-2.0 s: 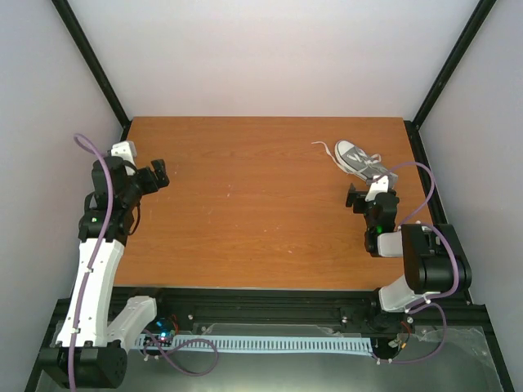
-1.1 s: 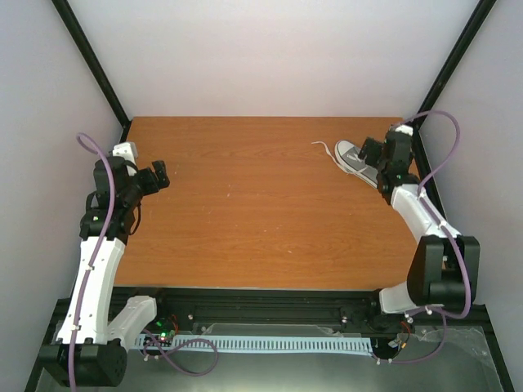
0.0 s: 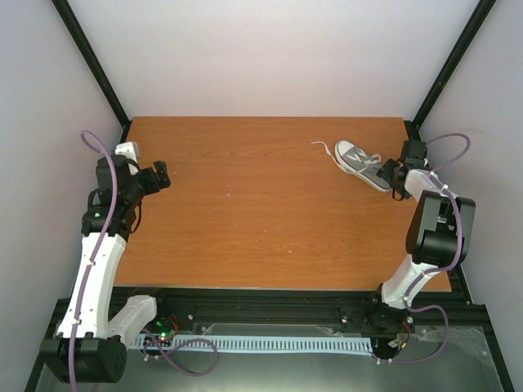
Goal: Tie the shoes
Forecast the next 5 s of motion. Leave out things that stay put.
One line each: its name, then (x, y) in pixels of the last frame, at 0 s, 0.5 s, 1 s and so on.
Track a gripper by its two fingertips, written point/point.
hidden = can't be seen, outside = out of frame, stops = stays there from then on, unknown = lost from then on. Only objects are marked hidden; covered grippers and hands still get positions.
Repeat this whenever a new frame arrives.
grey sneaker with white laces: (365, 166) (361, 169) (352, 179) (289, 227) (264, 240) (264, 238) (265, 238) (271, 250) (276, 264) stops
robot's left gripper: (131, 173)/(163, 164) (132, 173)/(164, 164) (132, 173)/(164, 165) (132, 174)/(164, 165) (139, 174)/(170, 166) (202, 229)/(221, 217) (219, 252)/(231, 240) (224, 246)/(238, 235) (256, 228)/(273, 221) (246, 222)/(266, 220) (239, 236)/(258, 235)
robot's right gripper: (384, 173)/(402, 188) (390, 184)/(391, 185) (377, 199)/(378, 200) (323, 236)/(324, 237) (290, 233)/(317, 242) (287, 205)/(315, 207) (266, 206)/(291, 203) (278, 240)/(300, 240) (295, 230)/(321, 232) (282, 246)/(303, 244) (273, 249)/(297, 249)

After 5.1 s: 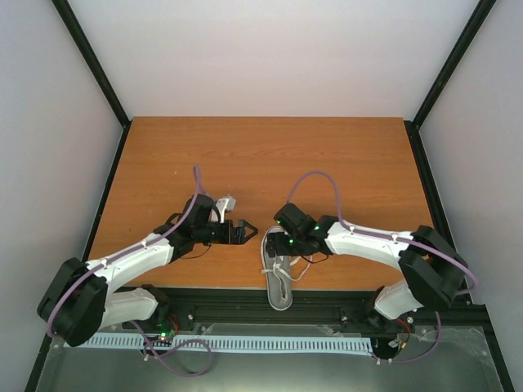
grey sneaker with white laces: (277, 268) (277, 268) (279, 236) (282, 195) (282, 169) (281, 169) (293, 168) (325, 166) (290, 232) (278, 237) (277, 237)
robot's left gripper: (237, 231)/(257, 231) (232, 226)/(253, 226) (231, 226)/(253, 226) (228, 213)/(250, 219) (242, 198)/(260, 214) (264, 195)/(275, 213) (276, 196)/(279, 202) (281, 188)/(281, 188) (266, 203)/(266, 203) (245, 211)/(245, 211) (238, 217)/(238, 217)
robot's right gripper: (266, 249)/(291, 248) (270, 252)/(295, 252) (282, 255)/(286, 255) (285, 195)/(286, 195) (285, 150)/(286, 150) (286, 153)/(287, 153) (287, 154)/(288, 154) (332, 152)/(333, 152) (293, 221)/(294, 221) (271, 219)/(286, 221) (282, 224)/(303, 224)

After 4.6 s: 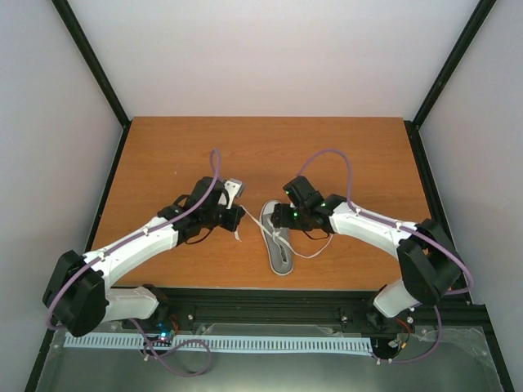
robot's left gripper: (244, 212)/(244, 212) (241, 217)/(241, 217) (250, 214)/(250, 215) (251, 214)/(251, 214) (247, 199)/(257, 203) (257, 207)/(270, 214) (277, 216)/(285, 221) (287, 214)/(287, 214) (279, 220)/(279, 220) (277, 225)/(278, 225) (277, 228)/(277, 228)
robot's right gripper: (272, 218)/(292, 221) (278, 231)/(297, 229) (255, 213)/(264, 208) (249, 215)/(252, 213) (262, 205)/(262, 205) (279, 206)/(279, 206) (282, 204)/(282, 204) (285, 204)/(285, 204) (311, 213)/(334, 223) (316, 238)/(334, 244) (318, 240)/(327, 243)

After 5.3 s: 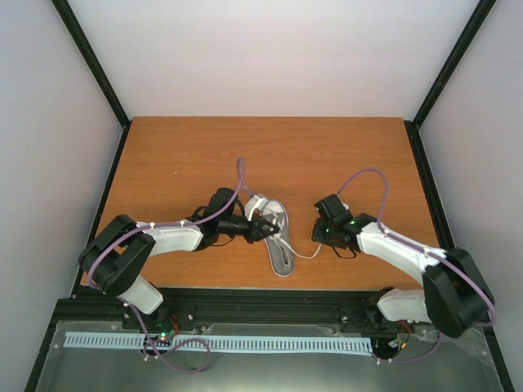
robot's left gripper: (278, 229)/(279, 231) (283, 230)/(284, 232) (285, 227)/(288, 231) (289, 223)/(292, 228) (293, 226)/(295, 228) (284, 230)/(285, 230) (277, 232)/(277, 232) (278, 227)/(278, 228) (280, 224)/(280, 224) stops
robot's right gripper: (321, 234)/(322, 234) (302, 183)/(302, 183) (294, 181)/(294, 181) (292, 180)/(292, 180) (292, 180)/(292, 180) (286, 183)/(286, 183) (252, 190)/(263, 191) (285, 195)/(303, 195) (276, 239)/(285, 235) (272, 234)/(278, 230) (277, 229)/(277, 228)

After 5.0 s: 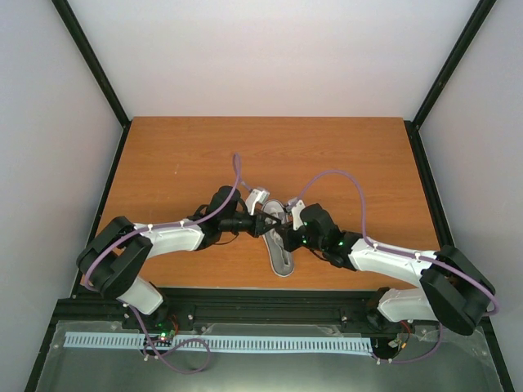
robot's left gripper: (280, 222)/(280, 223) (281, 220)/(281, 220) (284, 224)/(284, 224) (284, 227)/(284, 228) (283, 228)/(284, 228) (283, 229)/(284, 229) (283, 229)/(283, 229) (283, 231)/(283, 231) (280, 229)/(283, 230) (273, 227)/(279, 230) (269, 223)/(274, 224)
robot's right gripper: (277, 228)/(277, 228) (281, 224)/(281, 224) (285, 229)/(285, 229) (284, 221)/(302, 216) (270, 225)/(281, 217) (269, 223)/(279, 213) (268, 228)/(276, 219) (269, 234)/(274, 227) (271, 237)/(277, 230) (279, 228)/(291, 219) (283, 220)/(299, 219)

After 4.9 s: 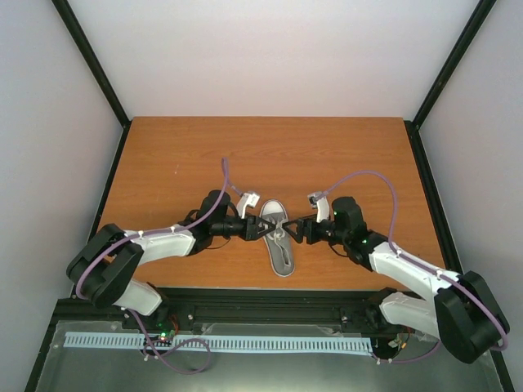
robot's left gripper: (269, 224)/(274, 226) (271, 221)/(275, 222) (273, 218)/(274, 219) (272, 217)/(273, 217) (270, 219)/(270, 219) (264, 219)/(264, 220) (261, 221)/(261, 221) (261, 223)/(262, 224) (265, 225)/(267, 226) (279, 219)/(283, 223) (286, 217)/(290, 222)
robot's right gripper: (283, 225)/(298, 221) (282, 210)/(300, 211) (276, 217)/(289, 216) (278, 230)/(284, 229) (298, 220)/(300, 220) (300, 237)/(318, 240) (277, 220)/(291, 218) (280, 230)/(285, 230) (290, 228)/(291, 227) (286, 189)/(286, 189) (279, 182)/(279, 182)

